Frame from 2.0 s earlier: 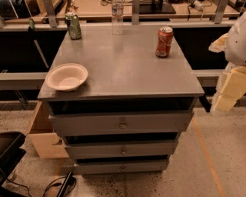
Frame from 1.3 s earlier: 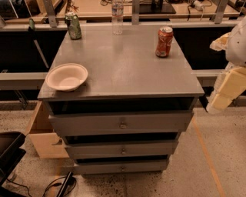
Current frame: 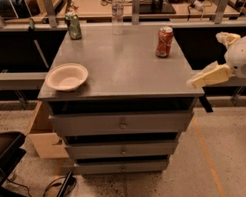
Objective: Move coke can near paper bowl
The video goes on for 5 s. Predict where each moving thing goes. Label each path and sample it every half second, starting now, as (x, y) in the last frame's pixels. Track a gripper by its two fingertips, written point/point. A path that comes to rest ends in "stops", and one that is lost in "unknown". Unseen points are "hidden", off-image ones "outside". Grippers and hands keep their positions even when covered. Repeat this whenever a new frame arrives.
robot gripper: (189, 84)/(218, 36) (180, 81)/(210, 37) (163, 70)/(194, 35) (148, 58)/(179, 31) (148, 50)/(180, 27) (151, 41)/(180, 23) (154, 30)/(177, 19) (157, 29)/(172, 21) (155, 30)/(173, 21) (151, 32)/(176, 20) (148, 35)/(180, 19)

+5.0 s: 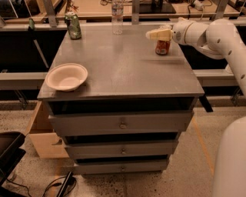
red coke can: (164, 40) (164, 40) (164, 40) (163, 40) (161, 40) (158, 36) (155, 32) (152, 24) (151, 21) (145, 36) (134, 56)
robot gripper: (148, 35)/(180, 19) (147, 35)/(179, 20) (146, 37)/(177, 22) (148, 34)/(169, 24) (150, 32)/(163, 25) (147, 28)/(160, 21) (145, 24)/(158, 17) (140, 15)/(153, 7) (138, 11)/(151, 1) (132, 27)/(146, 16) (120, 49)/(133, 37)

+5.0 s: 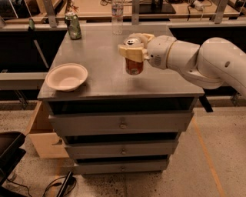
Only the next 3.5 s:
red coke can: (134, 56) (123, 61) (115, 66) (109, 70) (103, 73) (104, 74) (105, 76) (105, 76)
robot gripper: (120, 49)/(133, 37) (110, 55)/(122, 41) (102, 60)/(113, 46) (96, 64)/(107, 51) (90, 68)/(100, 55) (88, 73)/(103, 52) (86, 77)/(107, 49) (85, 80)/(109, 47)

